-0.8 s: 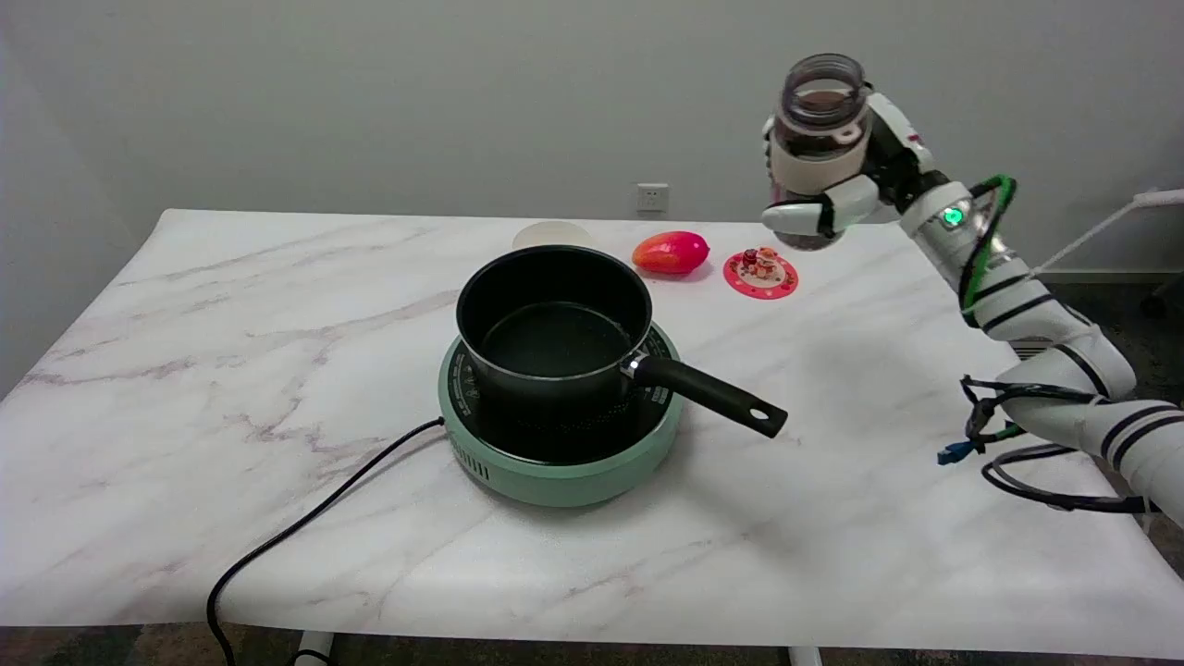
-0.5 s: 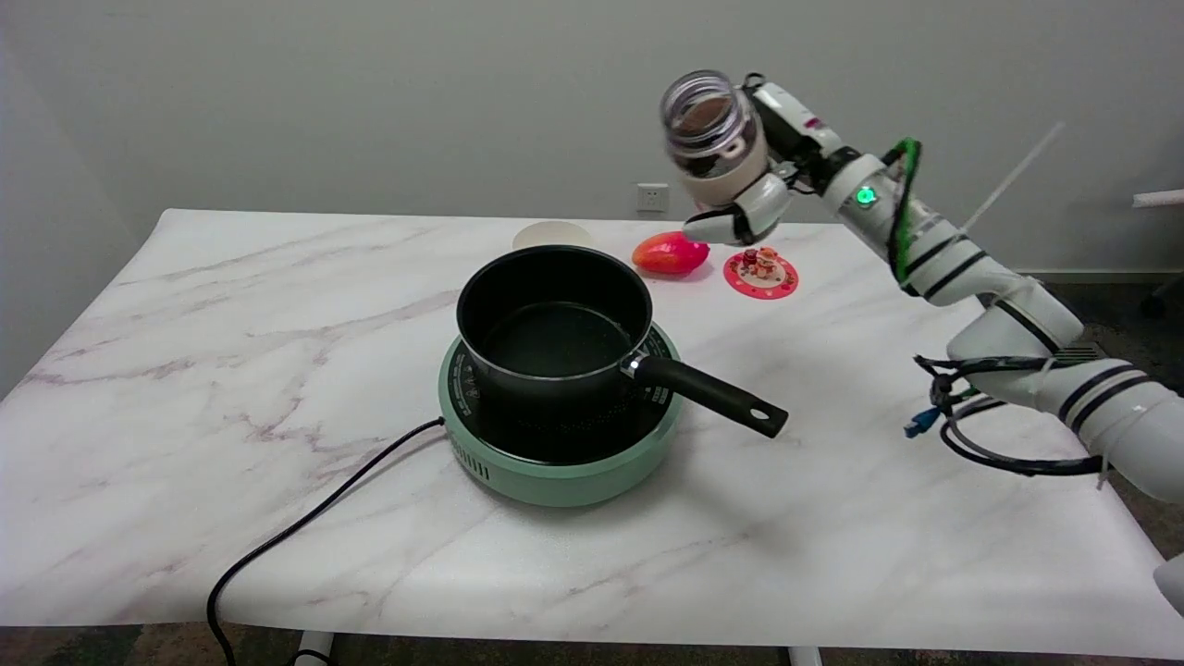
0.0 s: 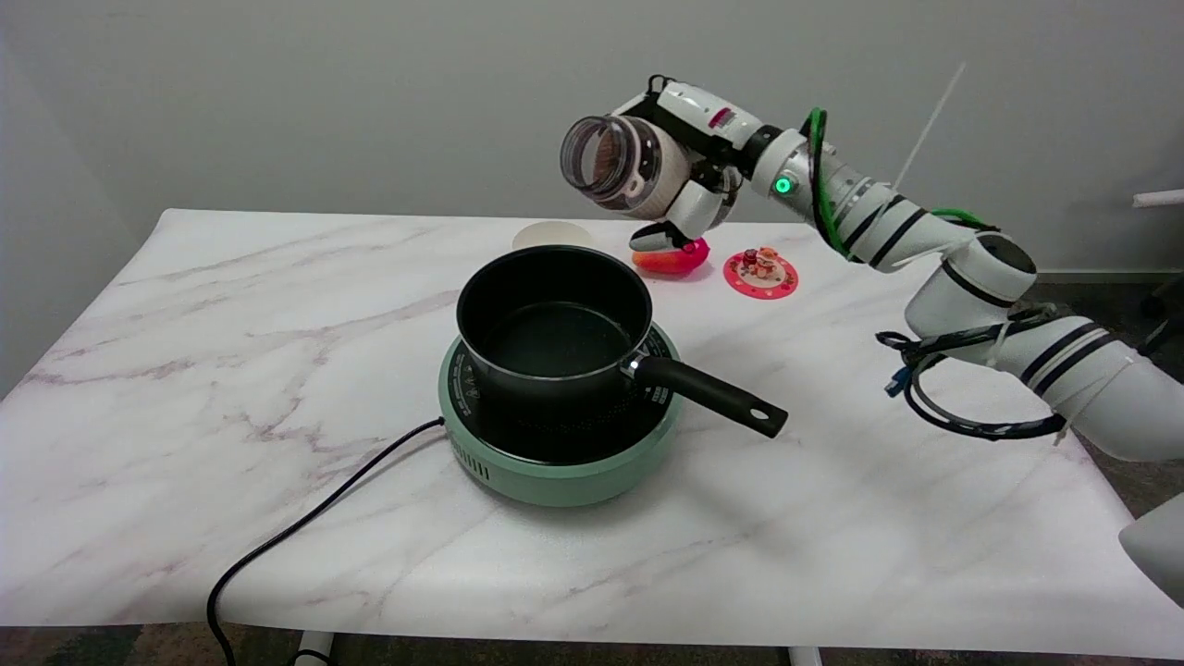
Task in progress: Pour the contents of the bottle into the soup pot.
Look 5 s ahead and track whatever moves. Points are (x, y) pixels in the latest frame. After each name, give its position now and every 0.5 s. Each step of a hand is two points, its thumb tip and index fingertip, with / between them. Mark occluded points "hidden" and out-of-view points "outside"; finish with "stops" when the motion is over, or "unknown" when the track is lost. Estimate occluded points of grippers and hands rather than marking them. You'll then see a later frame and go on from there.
clear bottle with beige sleeve: (649, 172) (631, 179) (649, 187) (659, 188) (656, 202) stops
white five-fingered robot hand: (633, 240)/(625, 124) (635, 240)/(590, 137) (662, 242)/(609, 148) (674, 244)/(607, 159) (671, 256)/(596, 182) (664, 267)/(586, 199) (664, 264)/(586, 199) (668, 258)/(588, 195) stops

